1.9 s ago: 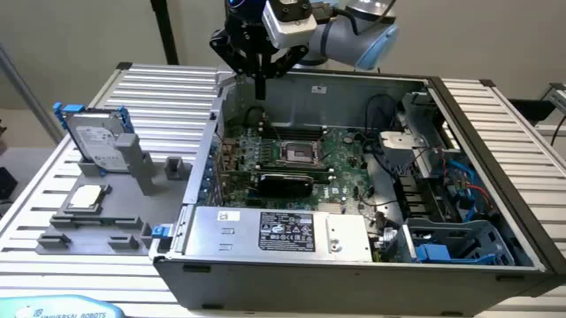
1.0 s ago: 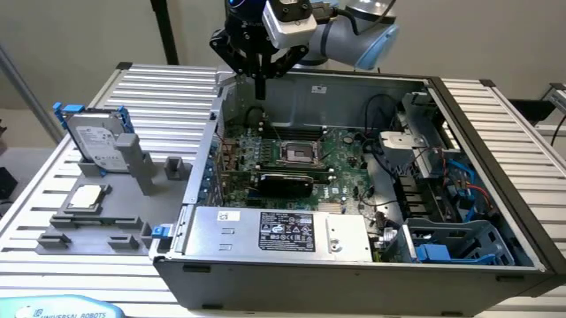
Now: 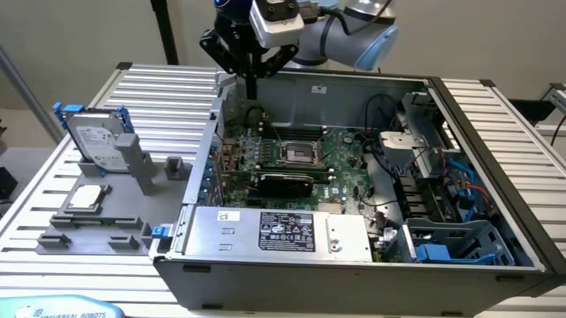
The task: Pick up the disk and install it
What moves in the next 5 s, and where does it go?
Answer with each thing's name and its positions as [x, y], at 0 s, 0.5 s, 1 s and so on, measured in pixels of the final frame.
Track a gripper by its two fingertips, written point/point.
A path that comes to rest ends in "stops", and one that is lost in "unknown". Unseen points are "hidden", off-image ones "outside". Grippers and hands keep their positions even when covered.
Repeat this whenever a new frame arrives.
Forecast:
gripper: [252, 96]/[252, 96] [238, 95]/[237, 95] [223, 94]/[222, 94] [208, 92]/[207, 92] [193, 90]/[193, 90] [179, 88]/[178, 88] [165, 86]/[164, 86] [151, 84]/[150, 84] [137, 83]/[136, 83] [122, 84]/[122, 84] [107, 84]/[107, 84]

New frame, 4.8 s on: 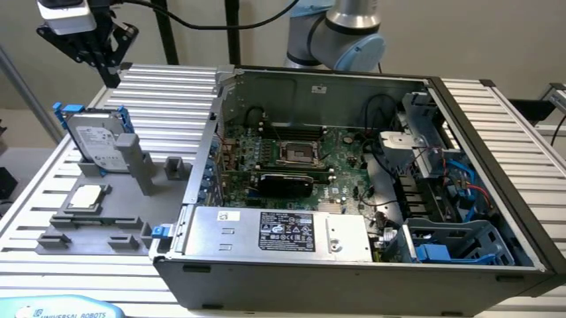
gripper: [113, 84]/[113, 84] [99, 85]/[98, 84] [84, 85]/[84, 85] [69, 86]/[69, 86] [58, 87]/[57, 87] stops

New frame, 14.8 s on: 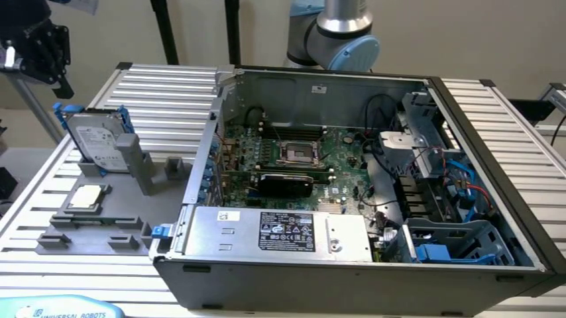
gripper: [66, 95]/[66, 95] [70, 95]/[69, 95] [72, 92]/[68, 99] [75, 90]/[65, 104] [78, 93]/[66, 110] [80, 97]/[68, 114] [81, 101]/[70, 118] [84, 104]/[72, 121] [85, 109]/[74, 125] [87, 112]/[75, 129] [87, 113]/[76, 130]

